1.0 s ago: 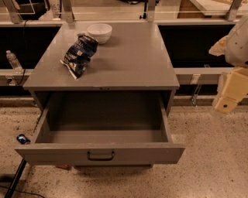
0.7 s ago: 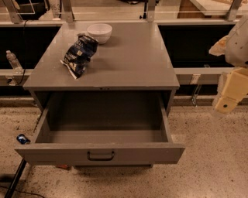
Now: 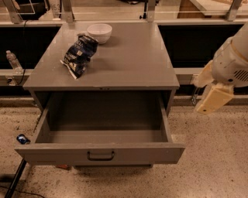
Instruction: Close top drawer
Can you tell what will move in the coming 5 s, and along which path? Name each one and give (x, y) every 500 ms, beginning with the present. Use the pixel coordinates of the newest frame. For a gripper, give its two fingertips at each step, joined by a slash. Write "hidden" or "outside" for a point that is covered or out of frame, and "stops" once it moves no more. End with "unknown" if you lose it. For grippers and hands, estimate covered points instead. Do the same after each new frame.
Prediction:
robot gripper with yellow fingers: (194, 82)/(198, 111) (184, 101)/(187, 113) (180, 111)/(182, 117) (179, 117)/(180, 121) (178, 123)/(179, 126) (176, 132)/(176, 135) (173, 142)/(174, 145) (170, 149)/(171, 152) (163, 152)/(164, 155) (157, 157)/(158, 160) (150, 161)/(152, 164)

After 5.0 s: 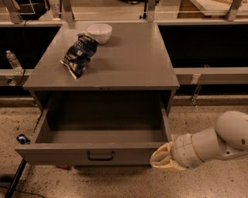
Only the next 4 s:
gray top drawer: (102, 131) (102, 129) (103, 124) (103, 120) (103, 118) (104, 115) (104, 112) (105, 111) (105, 110)
robot gripper with yellow fingers: (150, 161)/(152, 164) (146, 158)/(146, 161) (140, 153)/(141, 156) (136, 147)/(137, 151) (134, 142)/(135, 145) (130, 131)/(131, 135) (128, 125)/(129, 128) (129, 121)/(130, 125) (133, 120)/(133, 123)

